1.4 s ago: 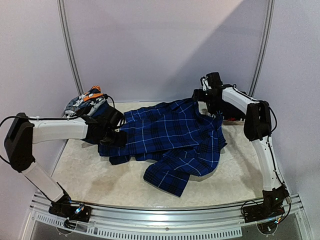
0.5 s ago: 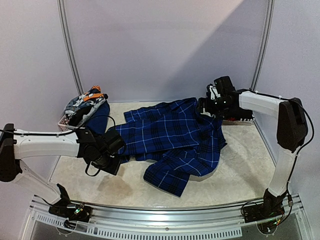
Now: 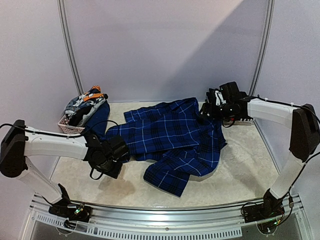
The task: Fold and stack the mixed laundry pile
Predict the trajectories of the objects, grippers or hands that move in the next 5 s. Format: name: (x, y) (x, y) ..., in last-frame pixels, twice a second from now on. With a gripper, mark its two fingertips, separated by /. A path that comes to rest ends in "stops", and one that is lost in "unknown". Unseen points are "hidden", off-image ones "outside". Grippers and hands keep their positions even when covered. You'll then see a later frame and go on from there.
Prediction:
blue plaid shirt: (170, 140) (170, 140) (170, 140) (170, 140) (170, 141) (169, 143) (169, 144) (169, 144) (169, 143) (175, 145) (178, 150)
robot's left gripper: (109, 170)/(118, 173) (110, 165)/(118, 168) (113, 159)/(116, 160) (114, 156)/(114, 156) (111, 158)/(111, 158) (109, 161)/(109, 161) (115, 167)/(115, 167) (114, 169)/(114, 169) (112, 168)/(112, 168) (105, 154)/(105, 154) (110, 166)/(110, 166)
robot's right gripper: (199, 114)/(215, 117) (199, 117)/(215, 119) (200, 120)/(216, 122) (206, 126)/(222, 129) (207, 126)/(224, 129) (213, 130)/(231, 134) (216, 146)/(232, 150) (212, 150)/(226, 153) (218, 139)/(218, 140) (234, 129)/(235, 129) (229, 139)/(240, 142)

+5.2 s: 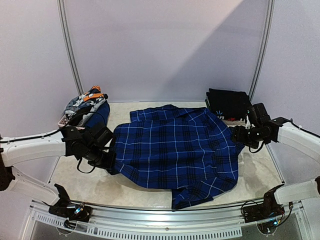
blue plaid shirt: (178, 152) (178, 152) (178, 152) (178, 152) (176, 151) (173, 147) (170, 139) (169, 136) stops
robot's left gripper: (113, 165)/(113, 165) (110, 161)/(121, 164) (106, 133)/(121, 135) (118, 142)/(128, 144) (121, 147)/(130, 148) (122, 139)/(130, 139) (123, 130)/(130, 130) (123, 125)/(130, 125) (120, 127)/(126, 126) (113, 128)/(124, 128) (129, 143)/(139, 148)
robot's right gripper: (231, 137)/(245, 142) (232, 128)/(245, 134) (215, 122)/(229, 126) (203, 134)/(217, 135) (200, 137)/(213, 137) (198, 130)/(210, 131) (194, 122)/(204, 124) (191, 118)/(201, 121) (191, 119)/(201, 122) (191, 115)/(204, 117) (195, 140)/(208, 139)

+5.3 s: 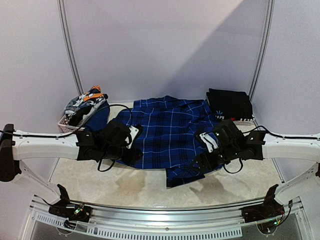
robot's left gripper: (134, 150)/(143, 156) (165, 179)/(171, 187) (178, 184)/(178, 184) (191, 169)/(191, 169) (178, 133)/(178, 133) (172, 130)/(172, 130) (171, 131)/(171, 131) (170, 132)/(170, 132) (168, 137)/(168, 137) (168, 138)/(172, 137) (133, 144)/(150, 149)
robot's right gripper: (190, 167)/(201, 161) (196, 161)/(209, 156) (201, 160)/(215, 155) (207, 148)/(223, 144) (204, 145)/(219, 140) (183, 162)/(193, 156) (182, 175)/(192, 170) (178, 176)/(185, 173) (188, 173)/(188, 173) (217, 128)/(217, 128) (250, 125)/(250, 125)

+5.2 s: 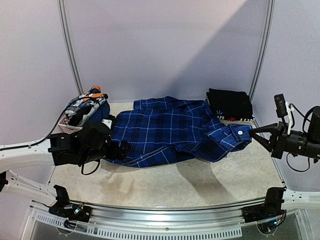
blue plaid shirt: (173, 133) (175, 132) (178, 132) (179, 132) (179, 132) (180, 132) (180, 131) (180, 130) (181, 130) (181, 128) (179, 128)
robot's left gripper: (110, 143)/(130, 147) (88, 156)/(104, 155) (93, 161)/(108, 159) (90, 157)/(105, 154) (98, 153)/(110, 149) (104, 153)/(106, 152) (107, 152)/(107, 152) (107, 153)/(107, 153) (112, 139)/(112, 139) (112, 132)/(112, 132) (113, 132)/(113, 132)
robot's right gripper: (248, 132)/(248, 132) (262, 130)/(262, 130) (285, 115)/(285, 115) (283, 121)/(283, 121) (285, 117)/(286, 116) (286, 117)/(286, 117) (288, 106)/(288, 106) (279, 96)/(279, 96) (264, 89)/(264, 89) (244, 72)/(244, 72) (228, 69)/(229, 69)

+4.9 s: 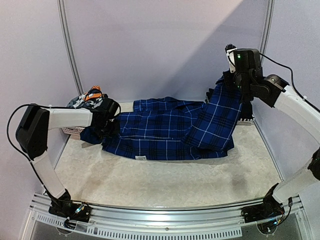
blue plaid shirt: (179, 128) (178, 127) (176, 127) (174, 126) (172, 127) (171, 128) (169, 129) stops
robot's left gripper: (113, 132)/(113, 132) (109, 133)/(118, 132) (129, 123)/(137, 124) (172, 132)/(177, 133) (173, 134)/(178, 135) (164, 144)/(169, 146) (144, 146)/(152, 150) (116, 143)/(128, 145) (110, 138)/(121, 137) (103, 139)/(115, 137) (113, 138)/(124, 134)
robot's right gripper: (233, 72)/(233, 72) (213, 62)/(214, 62) (200, 57)/(200, 57) (194, 63)/(194, 63) (185, 74)/(185, 74) (166, 80)/(166, 80) (154, 92)/(155, 93) (142, 107)/(142, 107) (131, 118)/(132, 119) (127, 128)/(133, 132) (140, 118)/(149, 121)

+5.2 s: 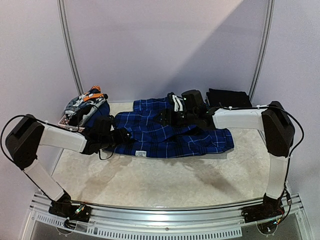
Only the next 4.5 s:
robot's left gripper: (120, 139)/(130, 134) (127, 137)/(136, 132) (128, 140)/(137, 134) (127, 139)/(136, 134) (127, 138)/(135, 133) (127, 141)/(133, 136) (127, 141)/(133, 137) (126, 141)/(132, 137) stops
robot's right gripper: (154, 119)/(164, 121) (174, 130)/(182, 131) (190, 141)/(196, 142) (204, 139)/(216, 141) (219, 145)/(231, 152) (217, 150)/(224, 155) (218, 153)/(221, 155) (219, 152)/(219, 153) (226, 150)/(226, 150) (228, 152)/(233, 155)

